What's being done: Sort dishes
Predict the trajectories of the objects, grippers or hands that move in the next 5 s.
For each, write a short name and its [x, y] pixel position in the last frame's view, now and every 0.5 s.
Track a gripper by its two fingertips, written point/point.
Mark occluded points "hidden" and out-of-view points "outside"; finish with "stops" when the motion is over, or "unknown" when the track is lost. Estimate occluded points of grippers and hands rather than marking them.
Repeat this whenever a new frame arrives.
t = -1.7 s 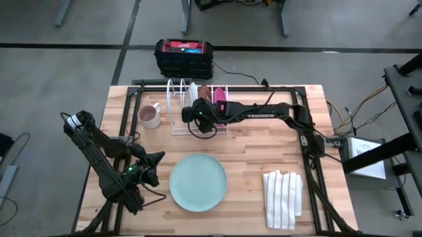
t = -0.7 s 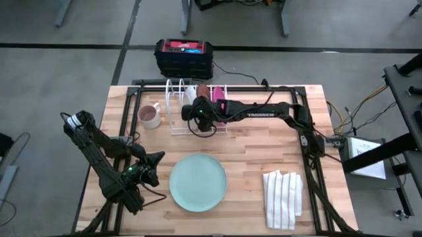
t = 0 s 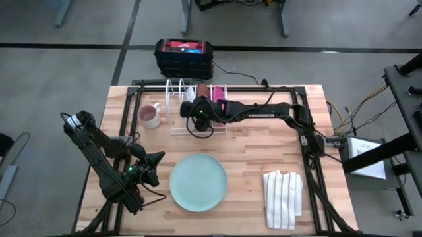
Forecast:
robot's left gripper: [165, 153]/[165, 153] [165, 153]/[165, 153] [165, 153]/[165, 153] [165, 153]/[165, 153] [165, 153]/[165, 153] [167, 151]/[167, 151] [172, 161]/[172, 161] [177, 187]/[177, 187] [176, 186]/[176, 186] [176, 186]/[176, 186] [179, 190]/[179, 190]
robot's right gripper: [190, 107]/[188, 107] [190, 107]/[187, 106] [190, 107]/[186, 107] [189, 103]/[186, 102] [207, 83]/[207, 81] [229, 107]/[230, 106] [239, 129]/[239, 128] [229, 147]/[230, 145] [229, 155]/[231, 152] [225, 164]/[228, 159] [220, 169]/[223, 164]

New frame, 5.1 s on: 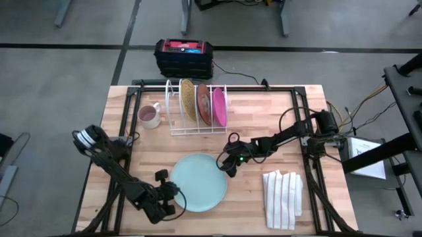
light teal plate: [198, 182] [200, 183] [203, 184] [206, 183] [212, 177] [211, 158] [204, 132] [193, 97] [187, 83] [186, 82] [185, 88]
robot's left gripper: [180, 189]/[180, 189] [181, 185]/[181, 185] [183, 182]/[183, 182] [186, 181]/[186, 181] [180, 183]/[180, 183] [174, 184]/[174, 184] [169, 183]/[169, 183] [165, 183]/[165, 183] [158, 186]/[158, 186] [145, 197]/[145, 197] [142, 201]/[142, 201]
robot's right gripper: [220, 170]/[222, 165] [218, 170]/[221, 165] [216, 170]/[217, 166] [218, 164]/[218, 164] [222, 157]/[222, 157] [228, 149]/[228, 149] [218, 129]/[218, 129] [201, 111]/[201, 111] [187, 102]/[187, 102] [186, 100]/[186, 100] [187, 105]/[187, 105]

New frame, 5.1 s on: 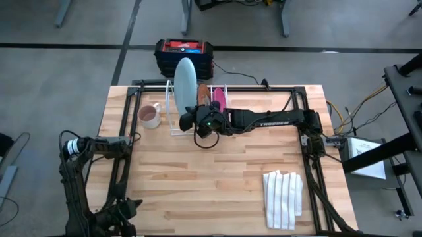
light teal plate: [185, 89] [185, 93] [183, 100] [182, 103] [181, 101] stops
robot's left gripper: [142, 201]/[142, 201] [142, 201]/[142, 201] [142, 201]/[142, 201] [143, 201]/[143, 201] [143, 201]/[143, 201] [143, 201]/[143, 201] [143, 201]/[143, 201] [149, 200]/[149, 200] [151, 200]/[151, 200] stops
robot's right gripper: [188, 106]/[188, 106] [188, 110]/[188, 110] [186, 116]/[186, 116] [184, 120]/[184, 120] [184, 120]/[183, 120] [181, 117]/[178, 118] [185, 106]/[183, 105] [198, 79]/[198, 79] [193, 83]/[193, 83] [191, 82]/[191, 81] [186, 82]/[186, 82]

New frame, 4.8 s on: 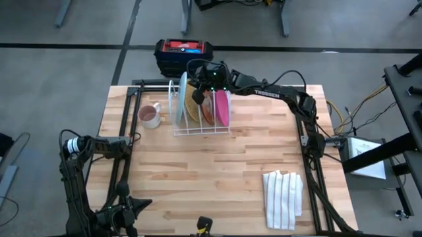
robot's left gripper: [152, 201]/[152, 201] [152, 201]/[152, 201] [152, 201]/[152, 201] [152, 200]/[152, 200] [153, 200]/[153, 200] [159, 198]/[159, 198] [172, 165]/[172, 165] [160, 114]/[160, 114] [164, 87]/[164, 87] [186, 84]/[186, 84] [187, 81]/[189, 83]
robot's right gripper: [189, 83]/[189, 83] [184, 80]/[184, 80] [192, 77]/[192, 77] [188, 83]/[188, 83] [182, 81]/[182, 81] [191, 75]/[191, 75] [212, 83]/[212, 83] [228, 94]/[228, 94] [236, 105]/[236, 105] [239, 110]/[239, 110] [242, 115]/[242, 115]

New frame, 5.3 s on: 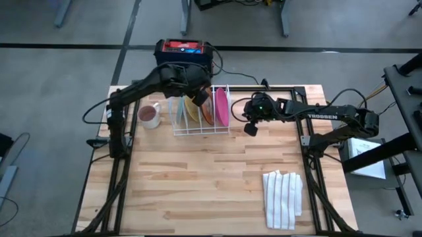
robot's left gripper: [187, 81]/[192, 85] [184, 77]/[190, 82] [182, 85]/[188, 89] [181, 86]/[185, 90] [183, 84]/[184, 86] [183, 80]/[185, 81] [181, 78]/[183, 78] [181, 77]/[182, 78] [181, 77]/[182, 78] stops

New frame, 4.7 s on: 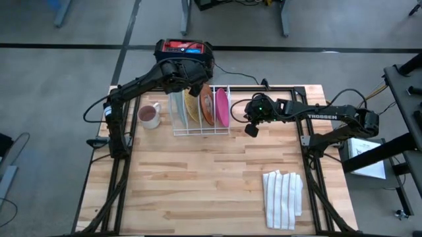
robot's left gripper: [180, 76]/[181, 77] [178, 74]/[179, 75] [178, 74]/[179, 75] [179, 77]/[180, 78] [178, 81]/[180, 82] [178, 83]/[179, 84] [177, 83]/[179, 84] [177, 85]/[178, 86] [176, 84]/[177, 85] [177, 84]/[178, 85] [183, 84]/[184, 85]

